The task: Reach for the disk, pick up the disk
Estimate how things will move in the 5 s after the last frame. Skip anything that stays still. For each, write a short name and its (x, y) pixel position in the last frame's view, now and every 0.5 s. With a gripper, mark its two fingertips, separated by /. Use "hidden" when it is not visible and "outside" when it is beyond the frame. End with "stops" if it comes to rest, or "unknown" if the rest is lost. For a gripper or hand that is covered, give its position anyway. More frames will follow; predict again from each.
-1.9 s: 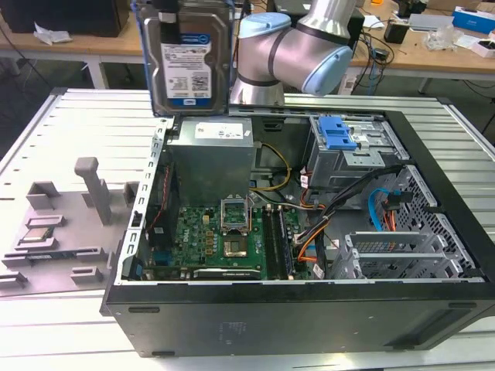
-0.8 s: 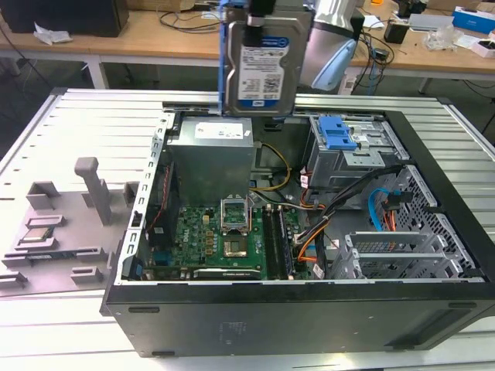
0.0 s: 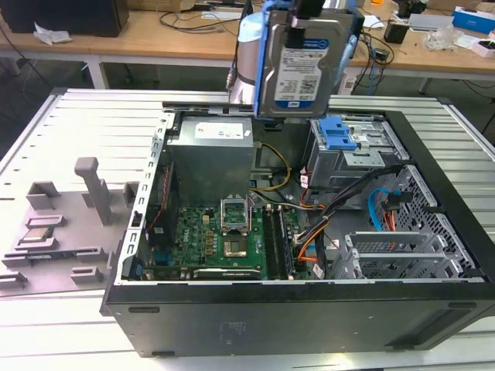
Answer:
hard disk in blue caddy: (302, 60) (325, 61) (348, 62) (363, 62) (370, 63) (374, 67) (377, 71) (381, 75) (384, 80) (388, 85) (391, 90)
black robot gripper: (294, 47)/(292, 35) (320, 48)/(317, 36) (345, 50)/(340, 37) (361, 50)/(355, 37) (368, 51)/(362, 38) (372, 54)/(366, 41) (376, 59)/(370, 45) (379, 63)/(373, 49) (383, 68)/(376, 54) (387, 73)/(380, 59) (391, 78)/(384, 63)

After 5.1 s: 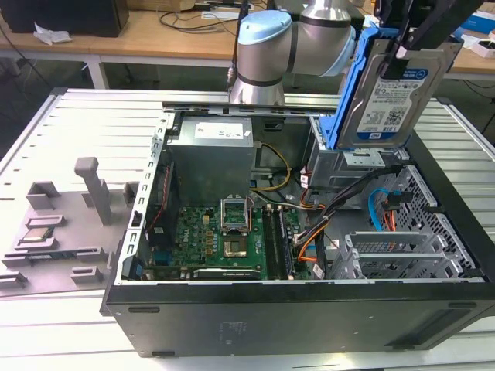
hard disk in blue caddy: (391, 90) (396, 95) (400, 100) (403, 103) (405, 107) (408, 111) (411, 114) (414, 118) (417, 123) (421, 129) (426, 135)
black robot gripper: (391, 78)/(384, 63) (396, 84)/(389, 69) (400, 88)/(393, 73) (402, 93)/(395, 77) (405, 97)/(398, 81) (408, 100)/(401, 85) (411, 104)/(404, 89) (414, 109)/(407, 93) (418, 114)/(410, 97) (423, 120)/(415, 104) (428, 128)/(420, 111)

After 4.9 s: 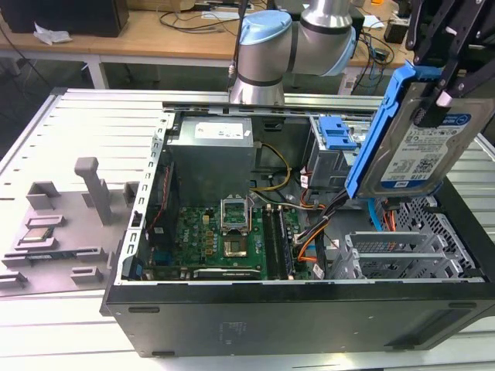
hard disk in blue caddy: (425, 134) (430, 143) (435, 150) (439, 156) (443, 164) (447, 171) (452, 179) (458, 188) (461, 194) stops
black robot gripper: (427, 126)/(418, 109) (434, 135)/(425, 118) (439, 143)/(430, 125) (444, 150)/(435, 131) (450, 159)/(441, 140) (457, 167)/(447, 148) (463, 176)/(453, 157) (470, 187)/(460, 166) (474, 193)/(463, 173) (471, 194)/(460, 174) (469, 197)/(458, 176)

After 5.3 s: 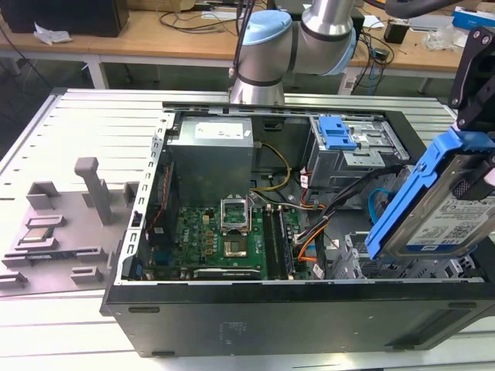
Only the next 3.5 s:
hard disk in blue caddy: (459, 197) (460, 192) (458, 191) (456, 195) (454, 197) (451, 200) (446, 199) (443, 198)
black robot gripper: (468, 199)/(457, 178) (468, 193)/(458, 172) (466, 192)/(456, 172) (462, 196)/(452, 175) (459, 198)/(449, 178) (456, 202)/(445, 182) (450, 200)/(440, 180) (446, 199)/(437, 179)

